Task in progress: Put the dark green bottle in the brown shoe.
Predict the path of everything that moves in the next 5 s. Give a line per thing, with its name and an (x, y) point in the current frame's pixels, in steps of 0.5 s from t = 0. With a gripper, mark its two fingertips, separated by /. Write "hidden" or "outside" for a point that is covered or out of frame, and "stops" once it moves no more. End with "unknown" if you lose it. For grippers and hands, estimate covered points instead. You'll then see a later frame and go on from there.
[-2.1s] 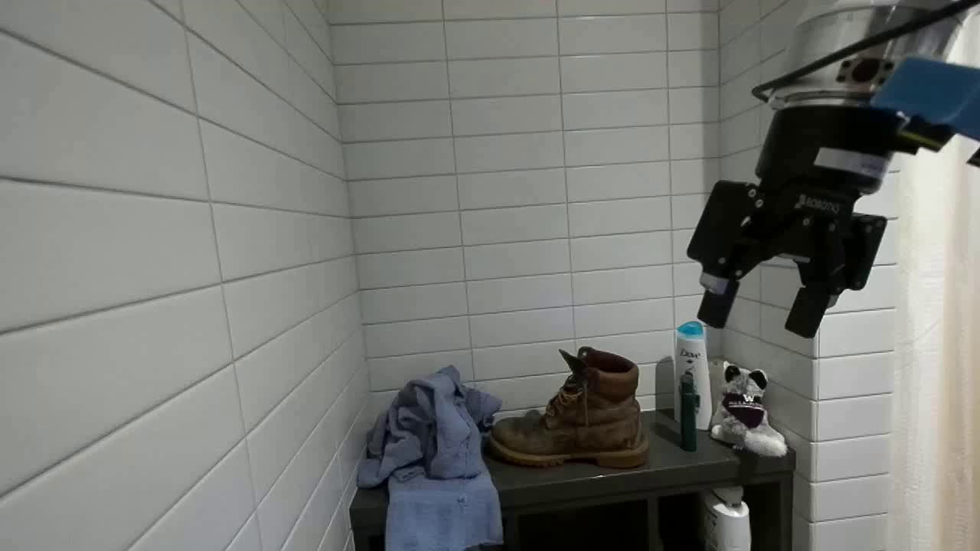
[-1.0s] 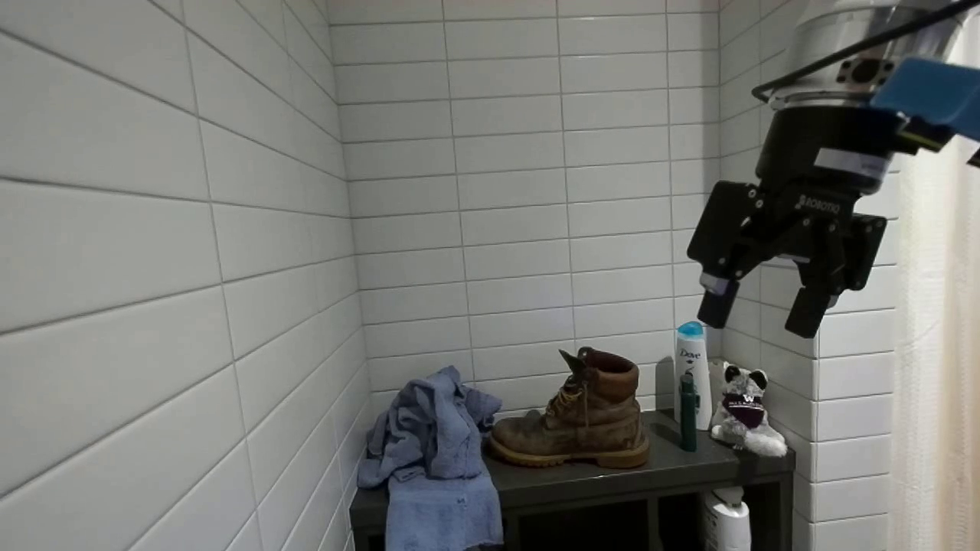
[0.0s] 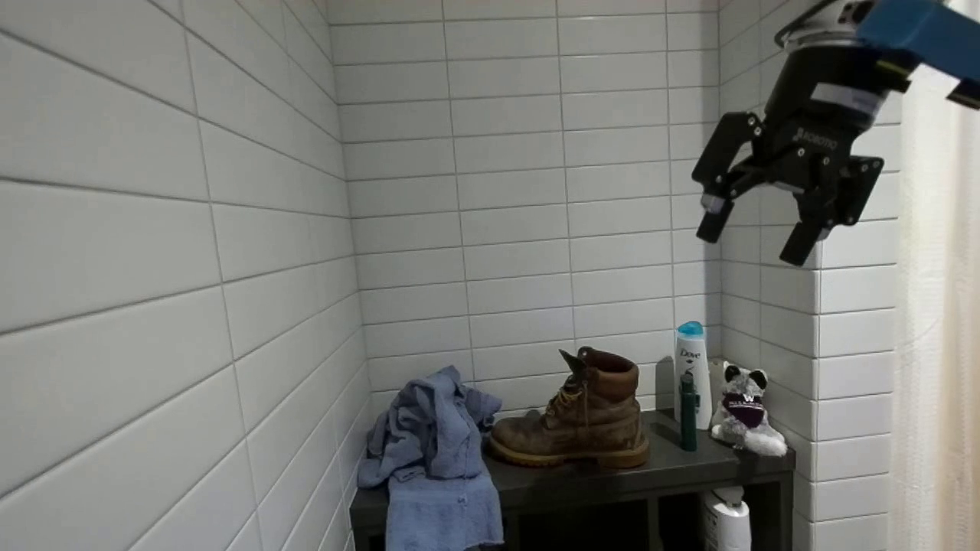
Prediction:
gripper: (783, 271)/(706, 252) (743, 220)/(673, 198) (708, 214)/(640, 192) (661, 209)/(596, 183) (632, 213)/(573, 189) (647, 218)/(593, 199) (676, 202)/(628, 183) (678, 178)/(636, 159) stops

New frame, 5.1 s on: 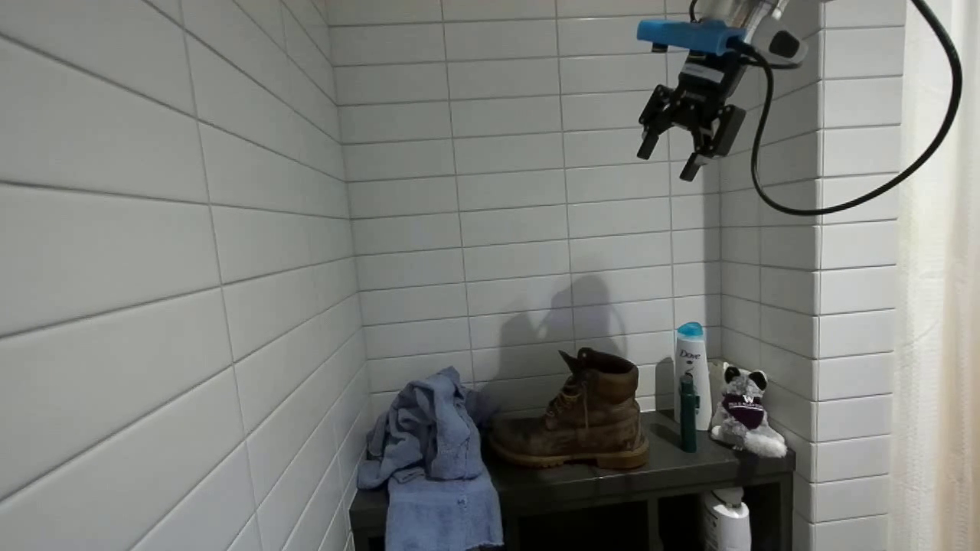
gripper: (681, 184)/(641, 163) (681, 184)/(641, 163) (680, 184)/(640, 163) (683, 213)/(644, 192) (701, 249)/(662, 229) (707, 280)/(668, 260) (709, 301)/(669, 281) (705, 308)/(669, 289) (700, 316)/(667, 296) (705, 328)/(674, 309) (705, 340)/(674, 321)

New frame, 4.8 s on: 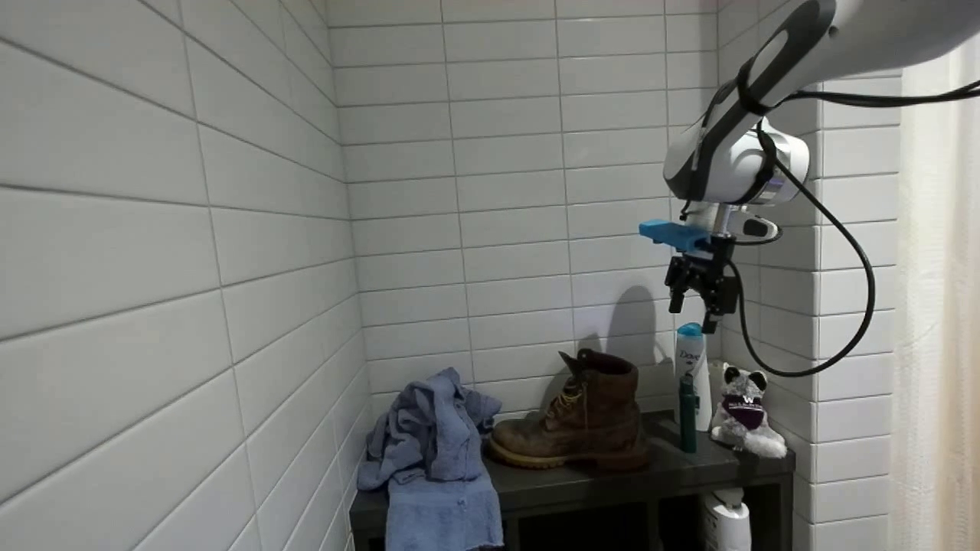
gripper: (706, 335)/(674, 316) (712, 353)/(676, 335) (731, 368)/(683, 355) (736, 366)/(683, 358) (726, 367)/(675, 362) (730, 376)/(680, 371) (734, 379)/(685, 373) (726, 382)/(677, 377) (720, 385)/(672, 380) (717, 385)/(669, 381) (716, 393)/(667, 389)

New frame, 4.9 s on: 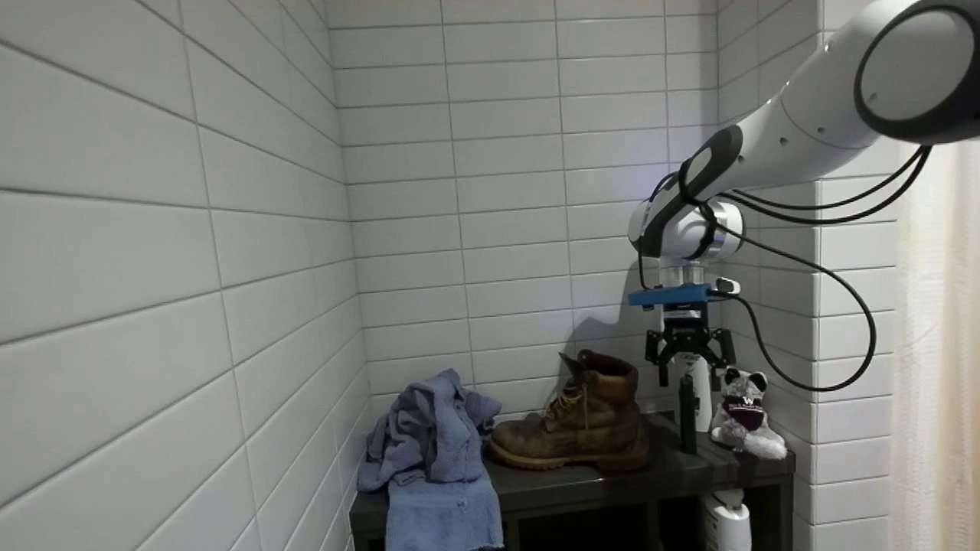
gripper: (714, 391)/(666, 387) (724, 392)/(671, 391) (706, 383)/(656, 378) (693, 378)/(645, 369) (703, 379)/(656, 369) (710, 381)/(662, 372) (713, 389)/(664, 380) (715, 391)/(666, 382) (712, 398)/(668, 391) (699, 402)/(682, 400) (703, 400)/(685, 397)

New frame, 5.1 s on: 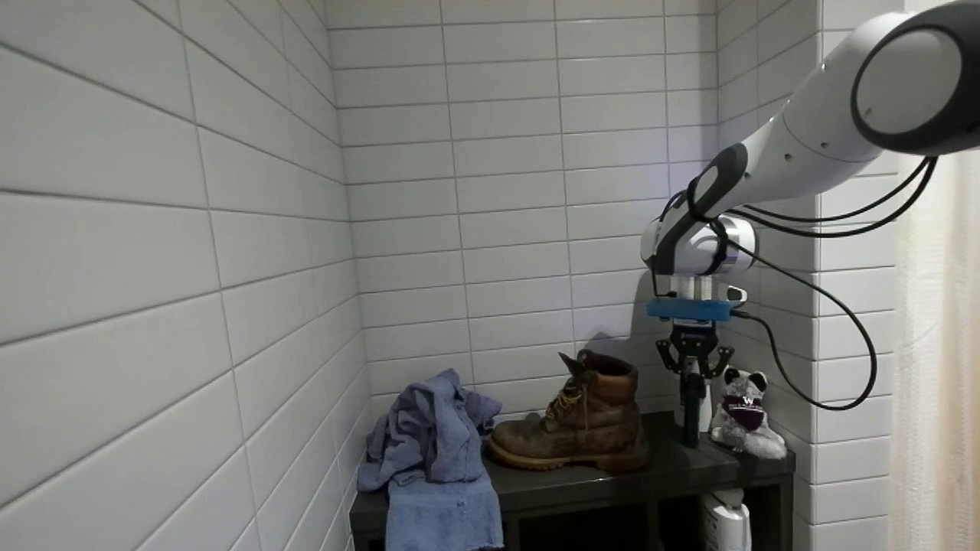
dark green bottle: (691, 409) (693, 401) (700, 396) (700, 376) (696, 361) (691, 346) (672, 336) (658, 326) (649, 324) (639, 327) (627, 330)
gripper: (701, 398)/(684, 395) (702, 389)/(685, 385) (709, 390)/(691, 387) (710, 371)/(692, 368) (710, 343)/(692, 340) (706, 337)/(688, 333) (683, 331)/(664, 327) (669, 318)/(651, 315) (660, 317)/(641, 314) (653, 323)/(634, 322) (641, 323)/(622, 321)

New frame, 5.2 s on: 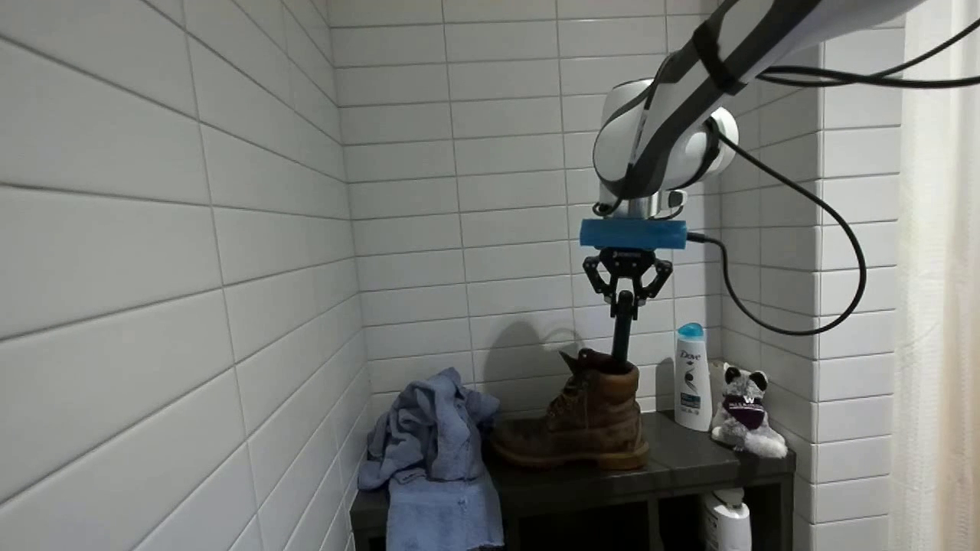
dark green bottle: (622, 331) (620, 332) (620, 337) (619, 342) (618, 349) (617, 355) hidden hidden hidden hidden hidden
gripper: (633, 319)/(615, 318) (629, 318)/(611, 317) (630, 322)/(612, 321) (627, 325)/(609, 324) (626, 329)/(608, 328) (624, 342)/(606, 341) (625, 346)/(607, 345) (633, 341)/(601, 341) (645, 334)/(593, 333) (656, 326)/(604, 323) (712, 324)/(654, 320)

